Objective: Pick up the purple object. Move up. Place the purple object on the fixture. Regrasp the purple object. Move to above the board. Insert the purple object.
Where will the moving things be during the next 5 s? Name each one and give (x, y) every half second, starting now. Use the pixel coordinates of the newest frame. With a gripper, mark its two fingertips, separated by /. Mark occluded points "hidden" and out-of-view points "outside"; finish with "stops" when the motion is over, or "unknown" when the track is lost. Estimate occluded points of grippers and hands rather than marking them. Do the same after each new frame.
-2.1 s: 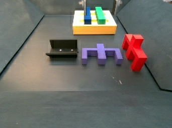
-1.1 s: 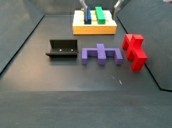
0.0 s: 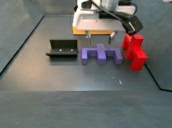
purple three-pronged block: (102, 54) (102, 54) (103, 54) (105, 54) (105, 55) (104, 55) (104, 47) (104, 44) (97, 38) (86, 30) (77, 27)
gripper: (90, 43)/(108, 43) (90, 46)/(108, 46) (91, 48)/(109, 48) (97, 49)/(105, 48) (98, 49)/(106, 49) (96, 49)/(104, 49) (98, 41)/(106, 41) (98, 40)/(106, 40) (90, 32)/(99, 31) (80, 22)/(90, 22) (72, 16)/(82, 16)

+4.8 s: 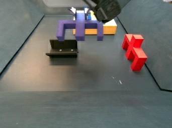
purple three-pronged block: (80, 28) (73, 27) (67, 31) (61, 38) (62, 42) (63, 43) stops
gripper: (75, 18)/(85, 18) (69, 14)/(78, 14) (63, 19)/(72, 20) (58, 27)/(67, 27) (59, 31)/(67, 32) (53, 30)/(72, 32) (50, 26)/(70, 28) (47, 25)/(67, 27) (46, 25)/(67, 26) (46, 24)/(66, 25) (45, 25)/(66, 26)

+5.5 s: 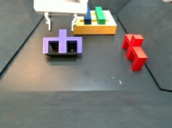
purple three-pronged block: (63, 43) (63, 43) (63, 43) (62, 43) (61, 42) (61, 42) (59, 40) (59, 39) (54, 20) hidden hidden
gripper: (51, 31)/(71, 31) (53, 33)/(73, 34) (52, 32)/(72, 34) (51, 34)/(70, 35) (52, 36)/(71, 37) (58, 36)/(67, 36) (57, 34)/(65, 35) (56, 33)/(64, 33) (51, 12)/(61, 13) outside outside

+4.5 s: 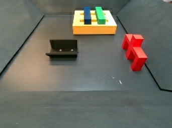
purple three-pronged block: hidden hidden hidden hidden hidden hidden hidden (96, 1) (94, 2) (94, 3) (94, 5)

